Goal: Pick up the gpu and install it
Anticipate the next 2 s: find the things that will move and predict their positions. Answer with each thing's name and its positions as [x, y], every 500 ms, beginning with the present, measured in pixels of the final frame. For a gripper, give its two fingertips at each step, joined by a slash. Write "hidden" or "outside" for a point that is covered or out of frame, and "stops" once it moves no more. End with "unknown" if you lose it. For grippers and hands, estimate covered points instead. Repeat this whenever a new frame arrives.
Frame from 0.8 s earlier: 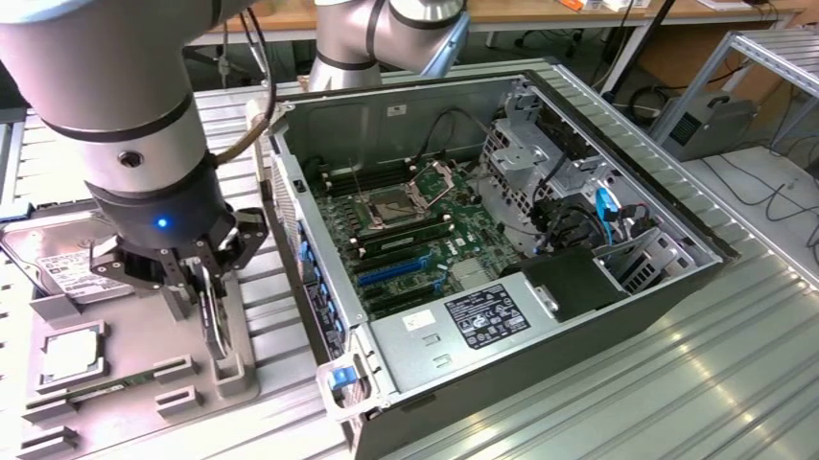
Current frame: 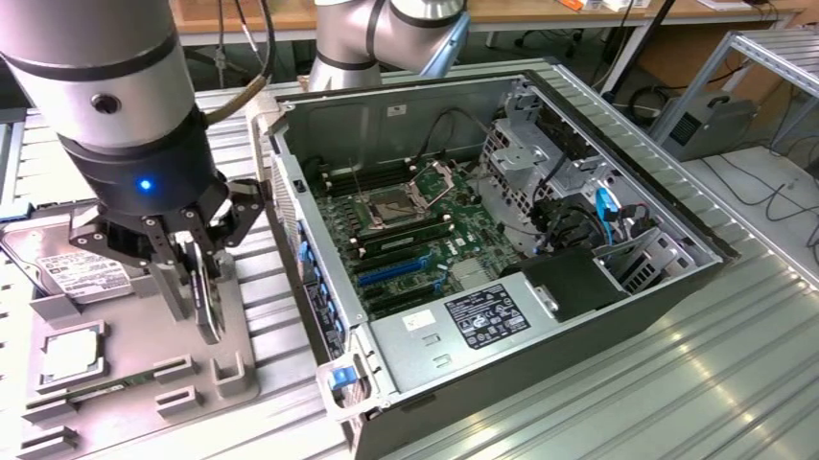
graphics card: [203, 291] [197, 277] [191, 261] [184, 246] [179, 234]
black robot gripper: [187, 284]/[214, 277] [180, 269]/[209, 263] [174, 255]/[203, 248] [167, 241]/[198, 234] [161, 230]/[193, 224]

